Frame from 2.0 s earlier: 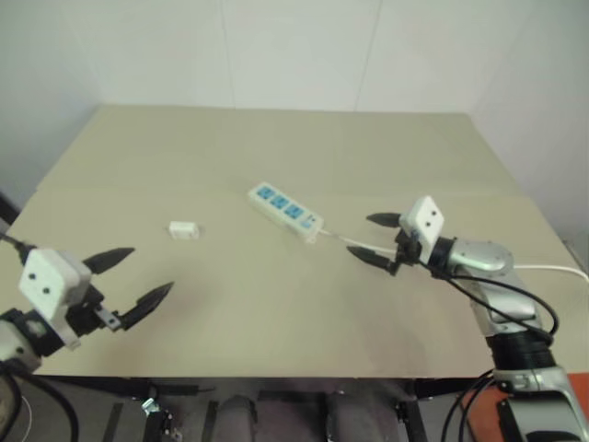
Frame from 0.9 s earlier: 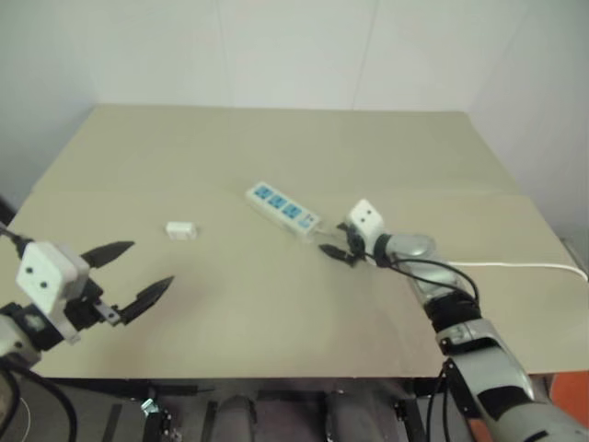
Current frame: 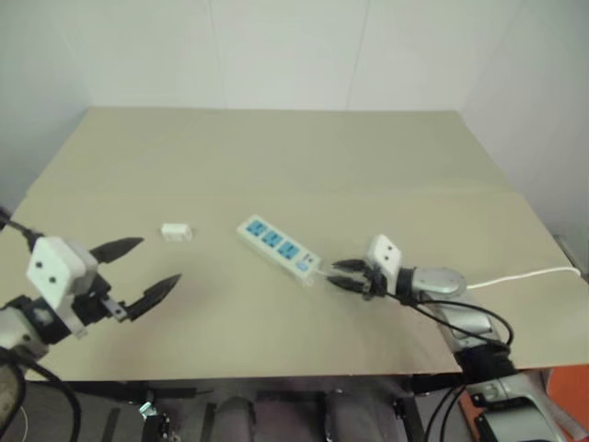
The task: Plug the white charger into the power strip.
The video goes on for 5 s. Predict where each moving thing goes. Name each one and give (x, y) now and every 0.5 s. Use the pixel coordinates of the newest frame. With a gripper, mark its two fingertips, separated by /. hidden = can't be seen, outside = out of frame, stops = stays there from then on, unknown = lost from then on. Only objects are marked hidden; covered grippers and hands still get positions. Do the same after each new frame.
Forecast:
white power strip with blue sockets: (279, 248) (279, 248) (278, 249) (275, 249) (277, 248) (278, 247) (271, 253) (263, 268) (260, 278) (256, 279) (253, 278)
white charger: (176, 233) (176, 233) (176, 233) (176, 233) (177, 233) (177, 232) (172, 234) (167, 237) (165, 238) stops
left gripper: (144, 239)/(181, 274) (152, 236)/(188, 270) (154, 237)/(190, 272) (154, 237)/(190, 272) (154, 237)/(190, 272) (154, 236)/(190, 271) (157, 235)/(192, 271) (158, 229)/(191, 267) (156, 215)/(186, 254) (145, 195)/(148, 227) (161, 217)/(163, 245)
right gripper: (331, 264)/(326, 277) (315, 238)/(295, 263) (299, 243)/(277, 268) (299, 242)/(276, 266) (304, 242)/(282, 266) (309, 244)/(288, 266) (300, 246)/(281, 272) (289, 255)/(277, 285) (286, 262)/(278, 295) (281, 262)/(273, 296) (278, 261)/(270, 295)

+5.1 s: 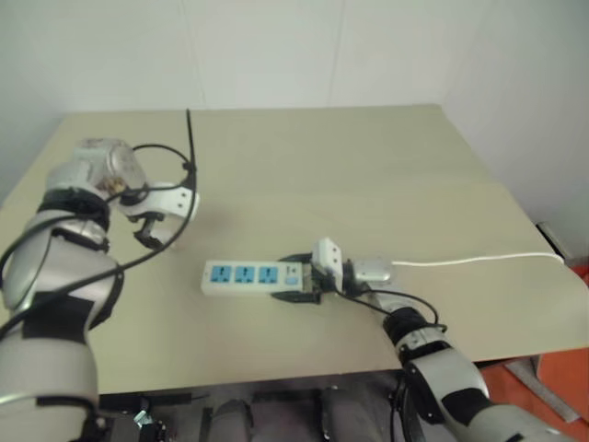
white charger: (160, 239) (161, 240) (170, 234) (211, 192) (258, 213) (254, 255) (261, 265) stops
left gripper: (164, 221)/(166, 249) (167, 228)/(167, 251) (177, 227)/(177, 244) (219, 185)/(221, 202) (268, 196)/(274, 215) (263, 238)/(269, 255) (270, 250)/(275, 265) (271, 253)/(277, 269) (272, 256)/(278, 272) (272, 257)/(278, 273) (270, 253)/(274, 269)

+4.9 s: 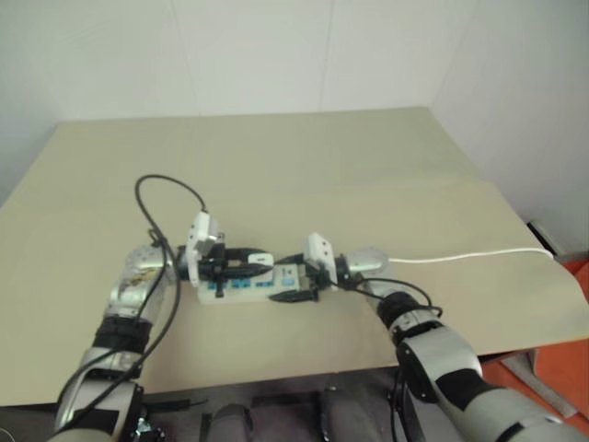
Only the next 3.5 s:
white charger: (260, 268) (265, 274) (264, 274) (264, 275) (264, 277) (264, 277) (269, 277) (273, 269)
left gripper: (269, 251)/(273, 268) (273, 259)/(278, 274) (273, 259)/(277, 274) (268, 261)/(273, 283) (262, 264)/(269, 291) (263, 250)/(264, 289) (248, 221)/(253, 260) (208, 236)/(216, 275)
right gripper: (274, 262)/(268, 296) (274, 262)/(268, 296) (274, 262)/(268, 296) (274, 263)/(268, 297) (274, 263)/(269, 297) (274, 263)/(269, 297) (279, 262)/(275, 299) (329, 233)/(325, 269)

